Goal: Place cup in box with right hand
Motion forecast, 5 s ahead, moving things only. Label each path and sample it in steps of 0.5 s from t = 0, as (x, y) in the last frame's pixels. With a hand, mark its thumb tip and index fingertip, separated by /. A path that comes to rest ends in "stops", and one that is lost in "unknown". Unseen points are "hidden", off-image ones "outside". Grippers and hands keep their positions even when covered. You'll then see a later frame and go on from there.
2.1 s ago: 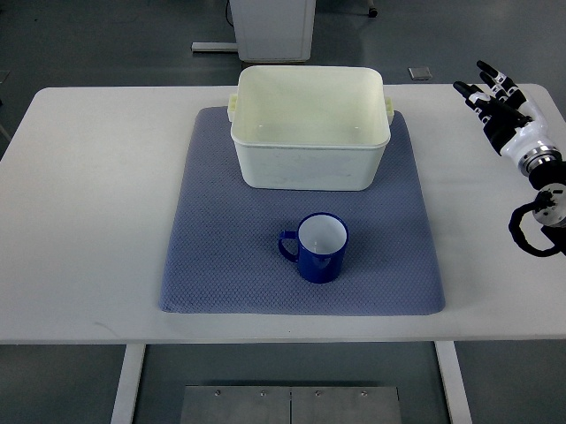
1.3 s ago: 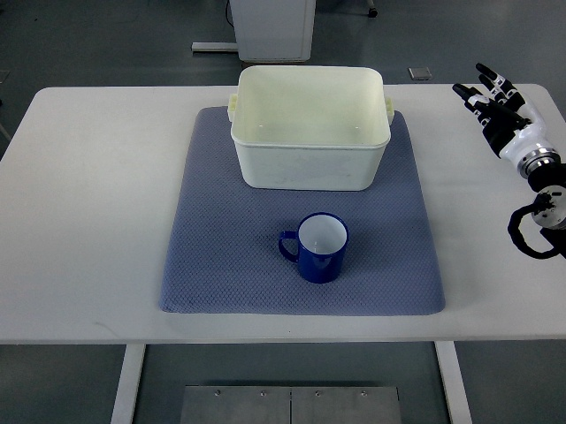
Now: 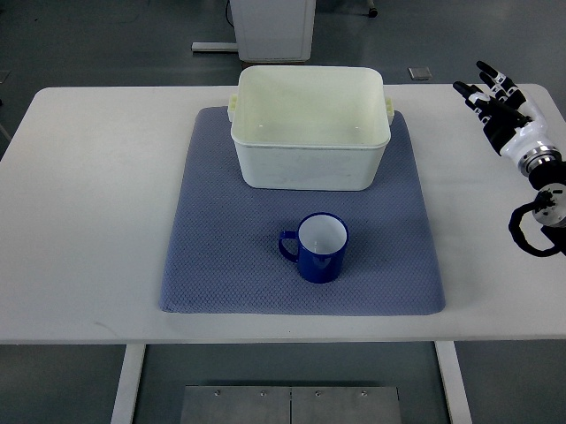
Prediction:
black and white robot hand: (454, 84)/(478, 62) (458, 81)/(482, 59) (455, 78)/(479, 56) (465, 70)/(490, 48) (480, 96)/(504, 65) (496, 122)/(518, 82) (502, 157)/(520, 107) (476, 221)/(480, 162) (445, 269)/(439, 203) (400, 266)/(393, 201) (365, 272)/(358, 208)

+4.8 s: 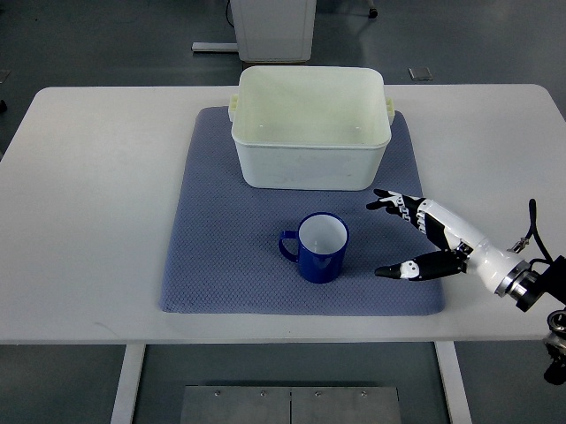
blue mug: (317, 247) (317, 247) (317, 247) (317, 247) (317, 247) (317, 247) (317, 247) (315, 245) (322, 238) (344, 207) (375, 147)
black and white robot hand: (375, 272)/(367, 207) (352, 273)/(345, 209) (339, 273)/(333, 211) (331, 276)/(327, 212) (320, 276)/(322, 211) (311, 278)/(314, 212) (309, 273)/(310, 213) (306, 268)/(310, 212) (313, 261)/(320, 205) (334, 232)/(347, 172) (362, 173)/(384, 109)

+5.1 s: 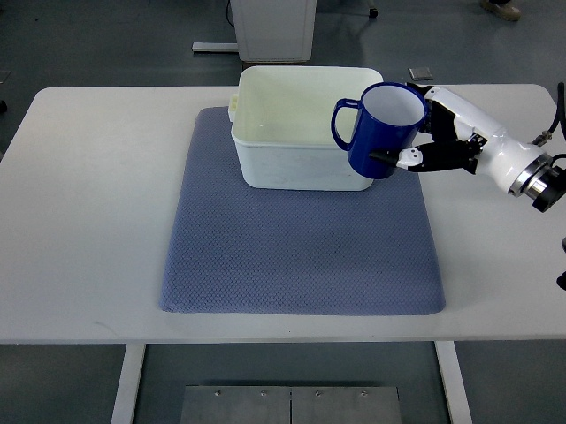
blue mug: (383, 129) (370, 94) (348, 89) (332, 87) (316, 85) (306, 92) (308, 101) (309, 101) (303, 121) (296, 144) (296, 144)
black and white robot hand: (370, 155)/(394, 89) (355, 116)/(383, 54) (333, 109)/(359, 52) (317, 105)/(342, 52) (302, 102)/(325, 51) (293, 108)/(314, 61) (294, 117)/(315, 71) (294, 117)/(316, 71) (296, 120)/(311, 71) (298, 124)/(305, 72) (304, 116)/(312, 63)

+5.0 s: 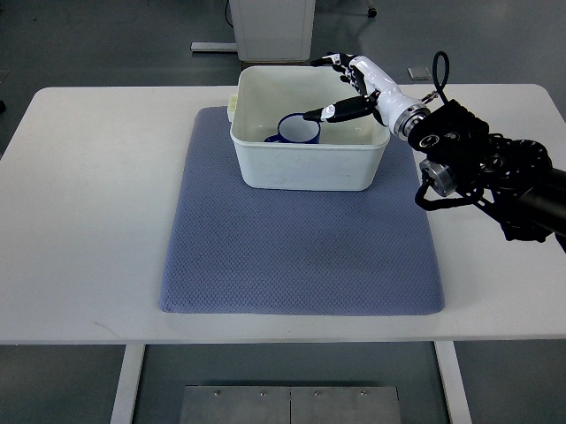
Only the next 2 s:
black and white robot hand: (303, 117)/(310, 64) (330, 92)/(341, 38) (392, 69)/(408, 20) (442, 84)/(460, 50) (459, 92)/(477, 68)

